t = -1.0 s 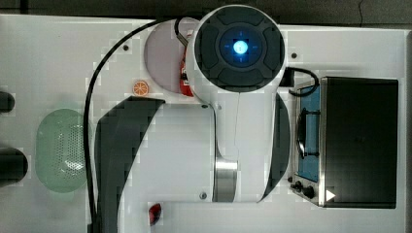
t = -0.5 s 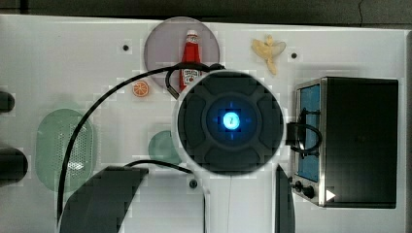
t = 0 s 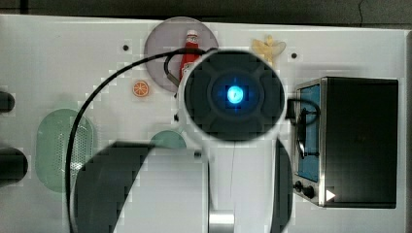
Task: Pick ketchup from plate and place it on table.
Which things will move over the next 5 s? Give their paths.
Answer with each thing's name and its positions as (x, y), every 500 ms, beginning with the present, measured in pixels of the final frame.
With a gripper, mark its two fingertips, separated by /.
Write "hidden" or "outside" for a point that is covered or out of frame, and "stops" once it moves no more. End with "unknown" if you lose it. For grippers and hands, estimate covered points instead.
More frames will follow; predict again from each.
red ketchup bottle: (191, 62) (191, 62) hidden hidden hidden (190, 62) (186, 59) hidden hidden hidden (221, 90)
gripper: (229, 137)/(195, 107) (228, 121)/(196, 101) (212, 104)/(182, 91) (208, 86)/(179, 80) (211, 72)/(183, 68) (207, 77)/(181, 74) (203, 79)/(179, 77) (203, 75)/(184, 73) (205, 80)/(184, 78) (215, 73)/(187, 68) (235, 125)/(209, 117)

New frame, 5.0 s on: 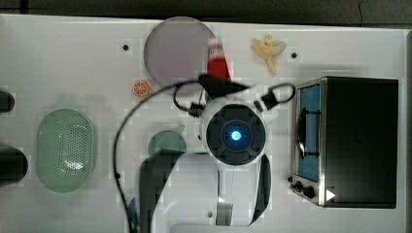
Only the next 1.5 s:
red ketchup bottle: (221, 86) (217, 126) (212, 129) (211, 129)
gripper: (235, 120)/(208, 112) (227, 151)/(207, 143) (226, 150)/(203, 141) (231, 144)/(205, 131)

